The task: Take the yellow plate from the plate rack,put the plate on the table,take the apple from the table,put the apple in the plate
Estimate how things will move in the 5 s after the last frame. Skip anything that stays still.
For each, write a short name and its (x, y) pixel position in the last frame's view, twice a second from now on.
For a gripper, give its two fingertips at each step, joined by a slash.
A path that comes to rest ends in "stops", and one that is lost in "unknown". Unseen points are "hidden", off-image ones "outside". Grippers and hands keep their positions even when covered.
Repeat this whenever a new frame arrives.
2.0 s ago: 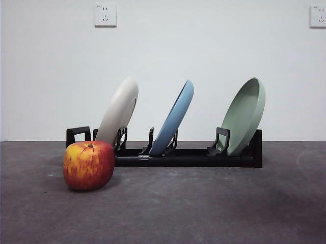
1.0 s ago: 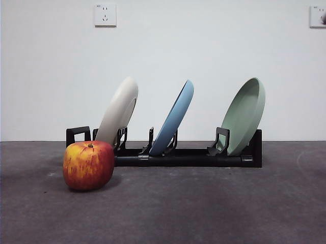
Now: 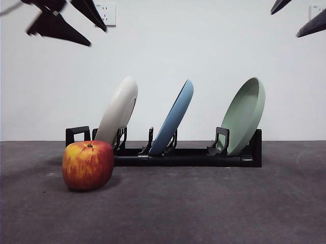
pale yellow plate: (116, 115) (116, 115) (117, 112) (121, 40) (189, 72) (202, 170) (199, 182) (200, 185) stops
left gripper: (91, 45)/(106, 31) (117, 85)/(133, 75) (129, 79)/(135, 77) (146, 7)/(149, 8) (229, 45)/(232, 49) (243, 163)/(247, 170) (239, 190)/(244, 198) (229, 111)/(255, 119) outside outside outside
right gripper: (271, 14)/(296, 36) (272, 15)/(297, 37) (272, 15)/(297, 37) (271, 12)/(296, 34) outside outside outside outside outside outside (56, 81)/(105, 91)

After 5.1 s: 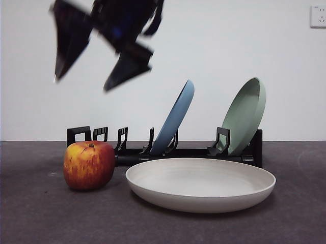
red and yellow apple: (89, 166) (91, 148) (96, 118) (212, 50) (214, 126) (199, 168) stops
left gripper: outside outside outside outside outside outside outside outside outside (70, 2)/(72, 2) (72, 79)/(75, 76)
right gripper: (56, 81)/(105, 91) (62, 135)/(107, 133) (68, 126)/(110, 121) (187, 58)/(228, 54) (187, 133)/(228, 129) (171, 176)/(216, 170) (169, 172)/(217, 166) (165, 138)/(210, 141) (194, 38)/(222, 46) (264, 14)/(267, 17) (277, 88)/(280, 93)

